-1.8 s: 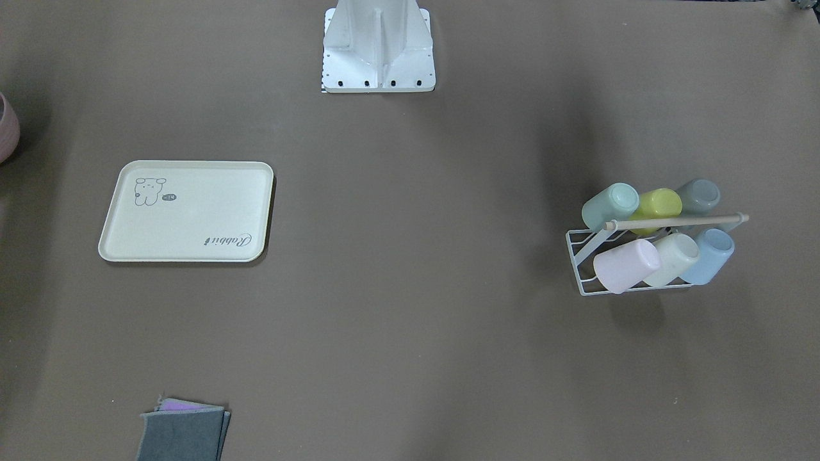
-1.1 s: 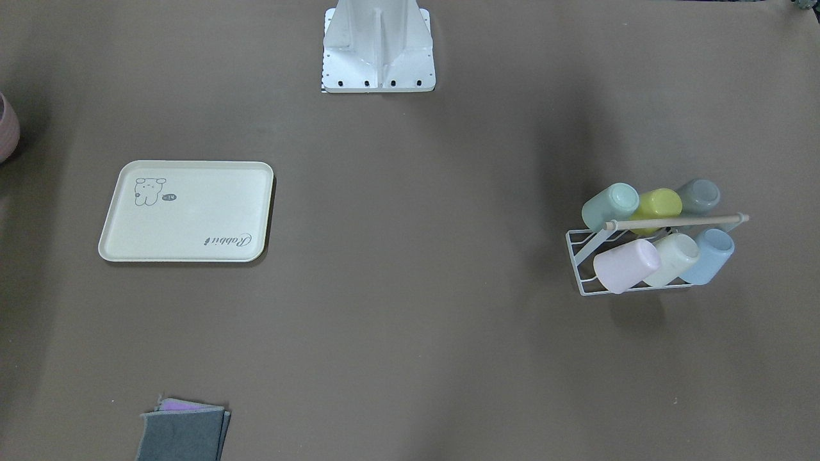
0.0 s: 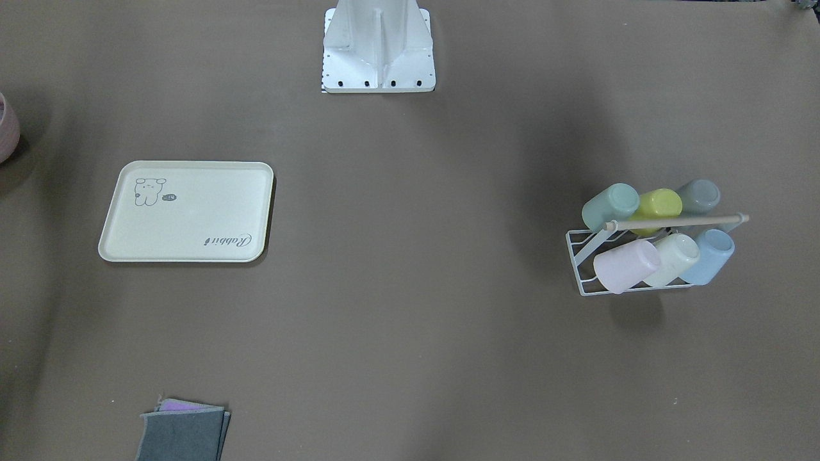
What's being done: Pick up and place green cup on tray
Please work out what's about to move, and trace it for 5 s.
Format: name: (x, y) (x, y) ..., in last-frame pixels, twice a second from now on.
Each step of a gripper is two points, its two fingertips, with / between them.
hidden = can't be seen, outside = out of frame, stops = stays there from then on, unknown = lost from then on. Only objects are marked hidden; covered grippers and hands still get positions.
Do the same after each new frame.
robot's left gripper: outside (801, 164)/(759, 157) (759, 151)/(722, 142) (720, 126)/(686, 112) (670, 120)/(637, 112) (617, 125)/(582, 120) (570, 117)/(533, 110) (554, 127)/(515, 120) (577, 120)/(537, 114) (618, 122)/(574, 121) (663, 127)/(618, 129)
robot's right gripper: outside (37, 214)/outside (64, 209)/(14, 206) (90, 224)/(45, 222) (112, 239)/(71, 236) (114, 232)/(76, 229) (123, 222)/(87, 219) (119, 216)/(95, 215) (116, 214)/(99, 213) (120, 213)/(102, 212) (118, 212)/(109, 212)

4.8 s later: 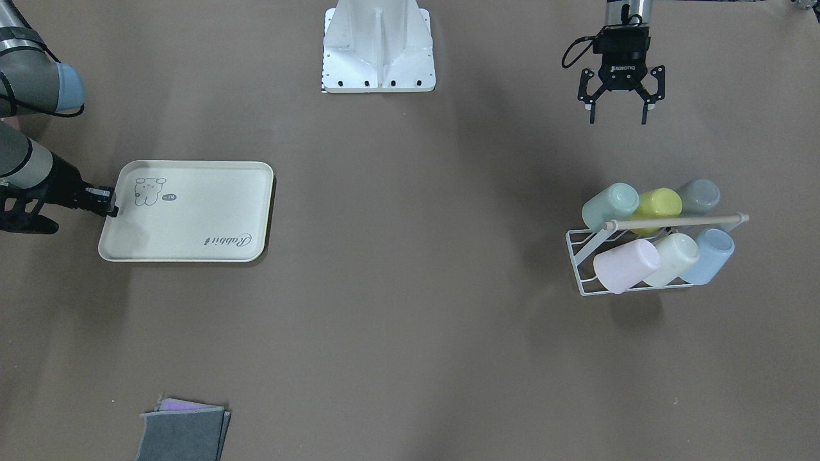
white rabbit tray: (187, 211) (187, 211) (186, 211) (185, 211) (185, 213) (186, 216) (192, 213) (202, 207) (227, 199) (253, 191) (280, 183)
robot's left gripper: (642, 126)/(595, 125) (679, 125)/(647, 133) (681, 120)/(678, 129) (661, 119)/(699, 119) (673, 116)/(719, 114) (687, 111)/(716, 117) (681, 114)/(711, 119) (658, 115)/(701, 117) (612, 121)/(659, 120) (557, 131)/(601, 132) (552, 144)/(594, 145)
robot's right gripper: (120, 212)/(106, 212) (118, 212)/(111, 211) (121, 210)/(103, 209) (118, 209)/(106, 209) (116, 209)/(112, 209) (117, 208)/(114, 208) (118, 208)/(116, 208) (125, 200)/(123, 201) (138, 188)/(136, 188) (134, 180)/(132, 180) (175, 182)/(173, 182)

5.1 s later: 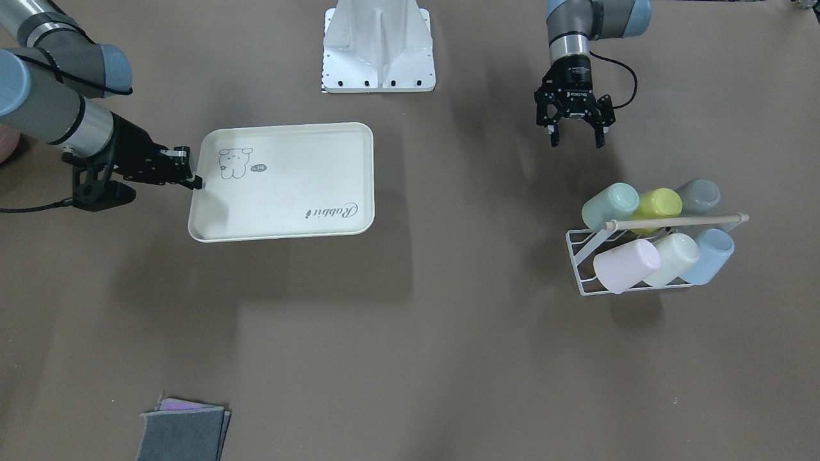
white rabbit tray: (284, 182) (323, 189) (361, 195) (390, 207) (400, 214) stops
robot's left gripper: (557, 146)/(598, 147) (574, 156)/(616, 155) (581, 163)/(623, 161) (579, 171)/(621, 169) (577, 176)/(619, 173) (576, 189)/(618, 184) (584, 196)/(626, 191) (581, 209)/(622, 202) (585, 215)/(626, 208) (584, 219)/(624, 211) (584, 219)/(621, 212)
robot's right gripper: (186, 183)/(184, 184) (242, 193)/(240, 194) (288, 202)/(286, 202) (312, 212)/(310, 213) (320, 215)/(318, 216) (329, 214)/(310, 217) (321, 215)/(281, 222) (287, 216)/(246, 223) (242, 220)/(200, 231) (157, 204)/(114, 215) (51, 189)/(9, 201)

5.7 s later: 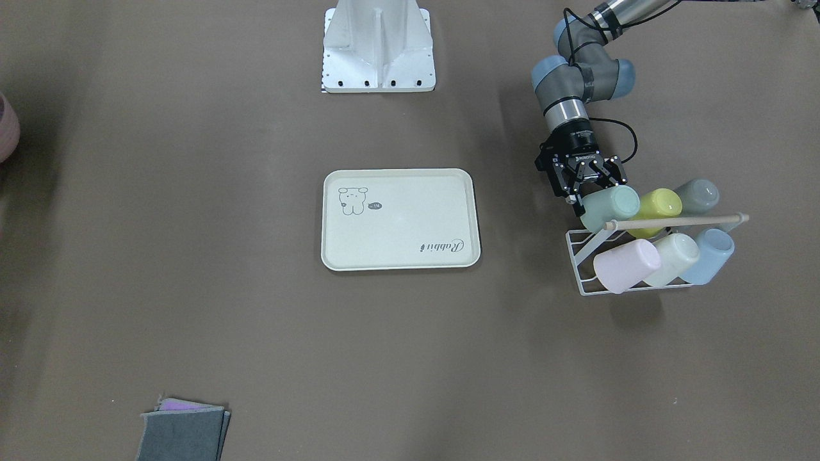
pale green cup: (610, 209) (611, 205) (620, 195) (631, 182) (649, 163) (657, 149) (651, 144) (636, 144) (599, 149) (559, 155) (545, 161)
robot's left gripper: (583, 216)/(618, 211) (584, 212)/(619, 207) (589, 202)/(626, 199) (602, 190)/(640, 186) (621, 171)/(661, 169) (626, 148)/(661, 155) (626, 138)/(638, 156) (618, 134)/(601, 155) (591, 145)/(561, 156) (560, 145)/(531, 152) (537, 145)/(507, 150)

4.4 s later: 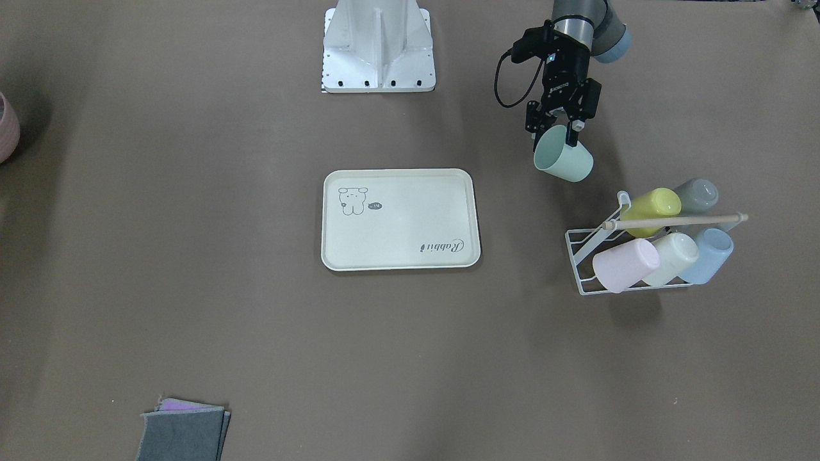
pale green cup: (562, 154) (548, 160) (533, 165) (520, 170) (512, 168) (510, 168) (516, 172) (530, 170) (537, 163) (541, 156) (529, 151)
robot's left gripper: (569, 146)/(539, 153) (540, 144)/(510, 150) (532, 157)/(504, 161) (527, 162)/(499, 166) (523, 161)/(495, 165) (511, 158)/(483, 162) (529, 164)/(500, 168) (558, 154)/(522, 163) (568, 147)/(528, 157) (554, 142)/(518, 150) (535, 134)/(499, 140)

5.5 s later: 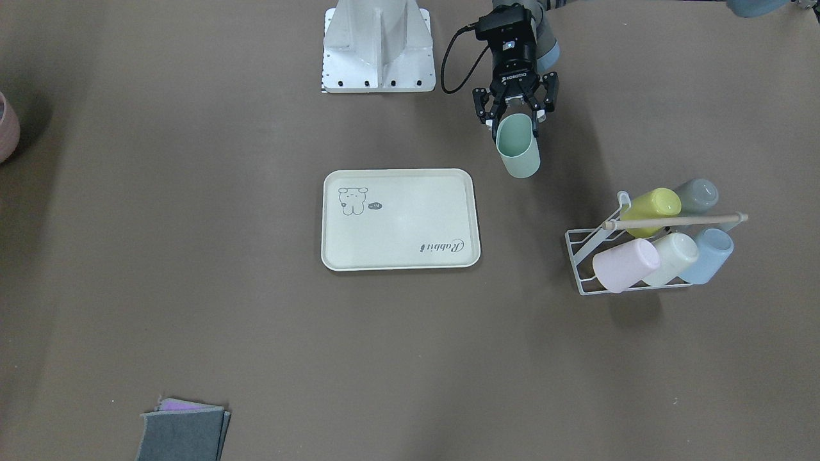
pale green cup: (518, 146) (536, 149) (554, 153) (572, 156) (564, 148) (552, 139) (511, 166) (474, 195) (440, 223) (421, 234) (418, 229)
robot's left gripper: (534, 134)/(499, 140) (534, 138)/(499, 143) (552, 161)/(519, 162) (588, 158)/(557, 154) (603, 137)/(572, 131) (576, 137)/(545, 132) (531, 163)/(499, 160) (469, 218)/(435, 218) (446, 236)/(412, 237) (436, 233)/(403, 234) (433, 227)/(402, 228)

